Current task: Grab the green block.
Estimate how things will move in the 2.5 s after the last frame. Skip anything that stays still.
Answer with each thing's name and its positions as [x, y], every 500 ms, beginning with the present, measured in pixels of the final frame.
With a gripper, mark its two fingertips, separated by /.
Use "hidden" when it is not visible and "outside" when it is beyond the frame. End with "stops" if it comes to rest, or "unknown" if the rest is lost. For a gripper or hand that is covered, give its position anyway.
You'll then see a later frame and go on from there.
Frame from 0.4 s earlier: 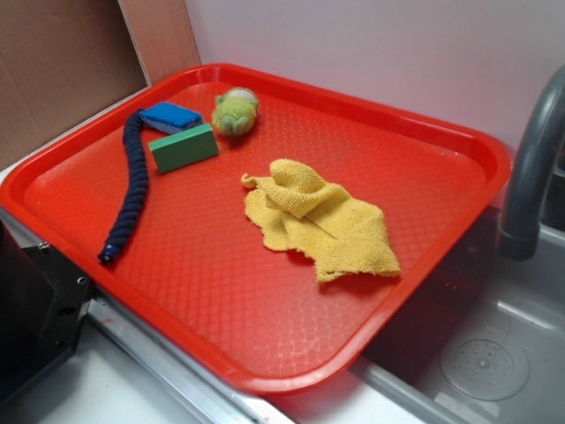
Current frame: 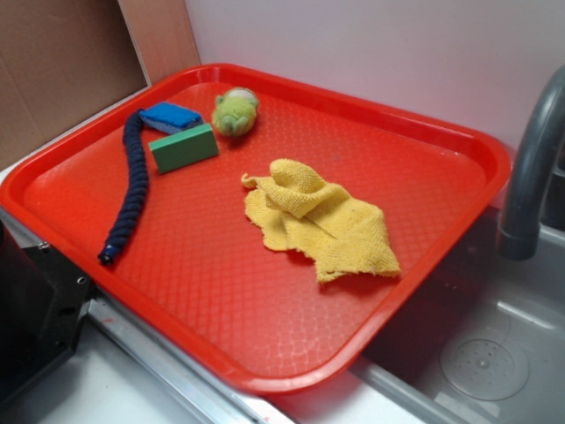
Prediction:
robot's right gripper: outside outside/[0, 31] [34, 54]/[62, 94] [112, 98]/[141, 137] [146, 130]/[171, 167] [171, 136]/[189, 162]

